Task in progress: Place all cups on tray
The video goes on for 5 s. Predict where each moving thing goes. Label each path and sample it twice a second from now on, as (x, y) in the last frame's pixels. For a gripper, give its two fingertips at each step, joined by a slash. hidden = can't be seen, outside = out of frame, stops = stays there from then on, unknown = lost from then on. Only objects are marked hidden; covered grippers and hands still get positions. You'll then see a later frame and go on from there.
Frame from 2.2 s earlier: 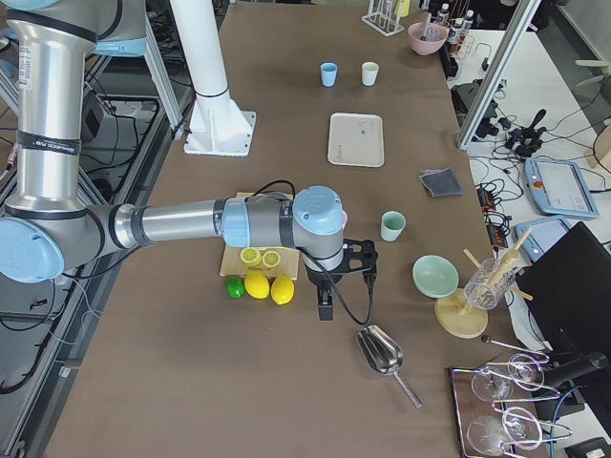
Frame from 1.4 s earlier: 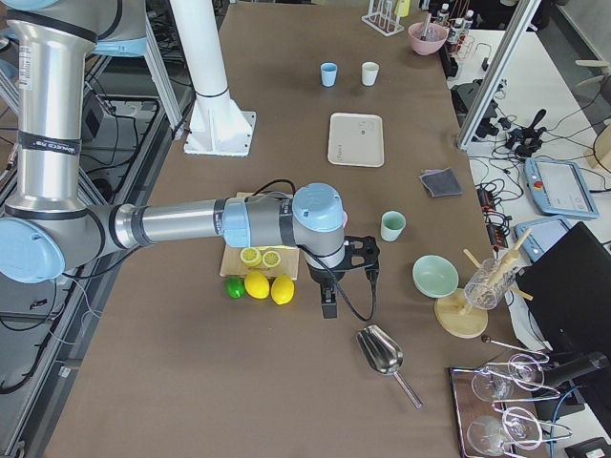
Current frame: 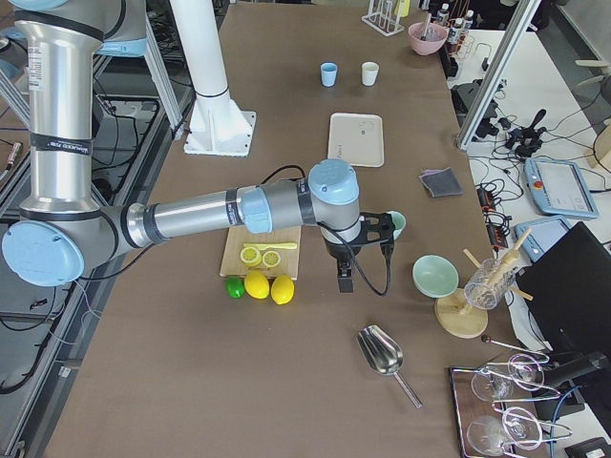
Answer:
cream cup: (369, 73) (369, 73) (369, 73) (370, 73) (373, 75) (375, 79) (372, 101) (370, 113) stops
robot's left gripper: outside/(366, 1) (377, 27)/(373, 33) (375, 52)/(372, 59) (374, 62)/(371, 69) (371, 72)/(370, 74) (377, 75)/(377, 76) (373, 98)/(372, 99) (371, 112)/(371, 112) (371, 109)/(370, 116) (382, 85)/(380, 95) (393, 52)/(389, 59)
robot's right gripper: (353, 249)/(353, 280) (365, 222)/(363, 250) (364, 220)/(362, 248) (364, 220)/(362, 248) (364, 221)/(362, 248) (363, 221)/(361, 249) (362, 223)/(359, 251) (361, 223)/(359, 251) (361, 221)/(359, 249) (357, 210)/(354, 236) (343, 210)/(341, 232)

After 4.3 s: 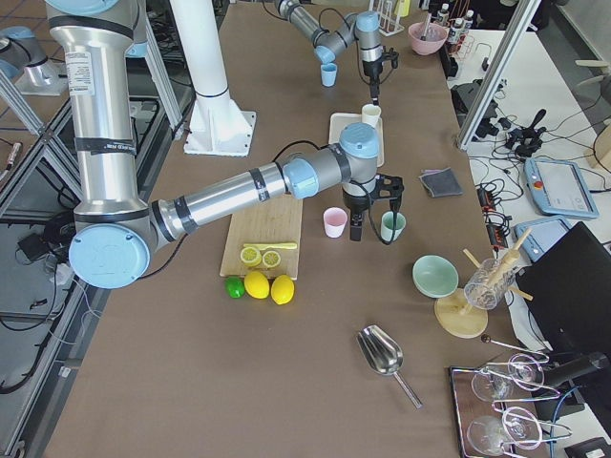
pink cup: (335, 222) (335, 222) (335, 222) (335, 222) (338, 210) (343, 183) (348, 157) (348, 152) (348, 148) stops
robot's left gripper: (377, 96)/(376, 106) (390, 63)/(387, 71) (396, 41)/(391, 48) (394, 39)/(389, 47) (394, 39)/(389, 47) (396, 37)/(391, 44) (398, 29)/(392, 37) (397, 28)/(391, 36) (396, 28)/(390, 37) (374, 31)/(369, 38) (345, 46)/(341, 52)
robot's right gripper: (360, 213)/(357, 240) (348, 210)/(345, 233) (339, 214)/(340, 233) (339, 221)/(340, 239) (336, 226)/(336, 233) (343, 200)/(343, 201) (347, 162)/(347, 163) (348, 144)/(347, 145) (354, 135)/(350, 147) (376, 150)/(371, 168) (391, 185)/(391, 206)

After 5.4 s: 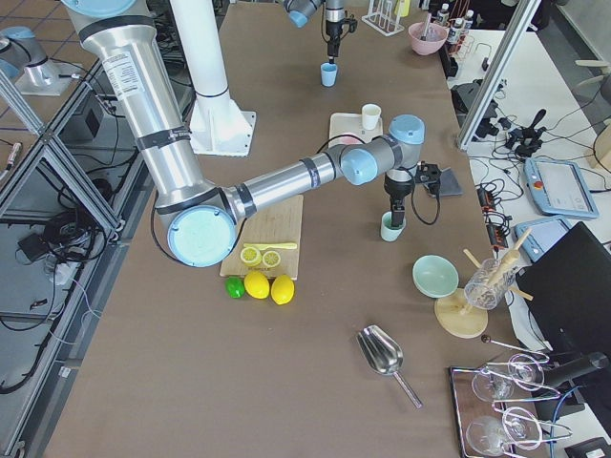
blue cup: (328, 74) (328, 74) (331, 77) (333, 79) (338, 94) (341, 108) (340, 115) stops
green cup: (392, 226) (392, 226) (392, 226) (392, 226) (392, 226) (392, 226) (392, 226) (392, 226) (392, 226) (392, 225) (390, 202)
robot's left gripper: (337, 56)/(332, 63) (334, 64)/(329, 71) (333, 71)/(331, 74) (335, 76)/(335, 76) (342, 93)/(342, 93) (343, 107)/(343, 107) (350, 100)/(348, 105) (370, 59)/(368, 67) (378, 36)/(374, 44) stops
robot's right gripper: (393, 202)/(395, 225) (393, 205)/(395, 228) (392, 205)/(395, 228) (392, 207)/(393, 230) (389, 211)/(391, 234) (389, 213)/(390, 237) (390, 220)/(392, 243) (391, 226)/(393, 250) (392, 225)/(394, 245) (387, 226)/(389, 243) (385, 231)/(385, 233)

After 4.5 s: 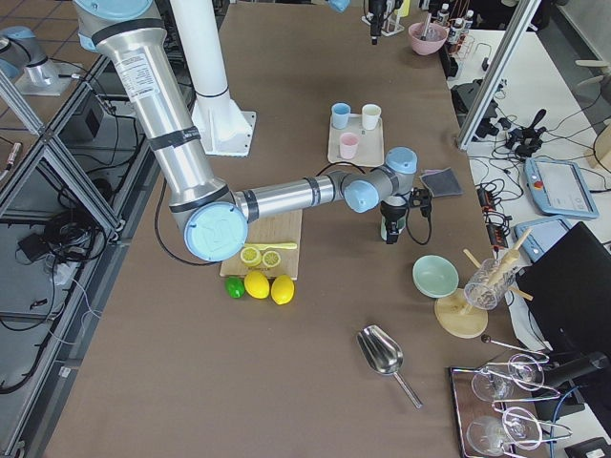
green cup: (392, 226) (390, 204) (388, 181) (386, 163) (382, 156) (378, 149) hidden hidden (377, 148) stops
robot's left gripper: (379, 36)/(375, 44) (379, 36)/(375, 44) (379, 37)/(374, 45) (379, 37)/(374, 45) (378, 37)/(374, 45) (378, 37)/(374, 45) (377, 39)/(372, 47) (374, 46)/(368, 54) (370, 38)/(364, 46) (372, 3)/(366, 11) outside
robot's right gripper: (388, 227)/(389, 243) (385, 231)/(385, 233) (392, 200)/(392, 201) (380, 162)/(380, 162) (373, 148)/(372, 149) (384, 144)/(380, 157) (391, 176)/(391, 196) (370, 237)/(372, 264) (320, 297)/(317, 328) (310, 305)/(307, 337) (308, 296)/(305, 328)

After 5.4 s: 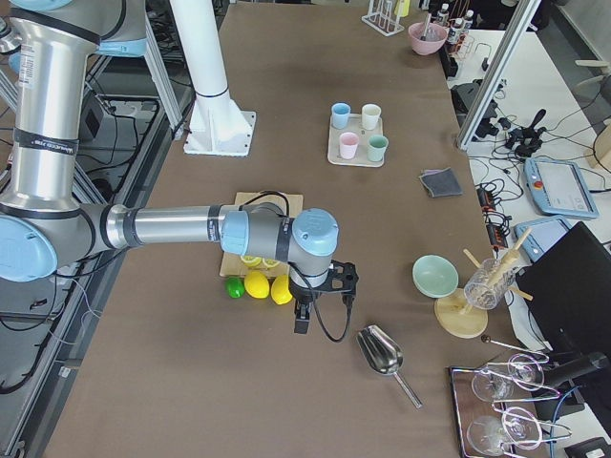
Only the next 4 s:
robot's left gripper: outside/(347, 0) outside outside stops
robot's right gripper: (303, 294)/(301, 328) (309, 295)/(307, 328) (310, 295)/(309, 328) (311, 294)/(310, 327) (311, 293)/(310, 326) stops

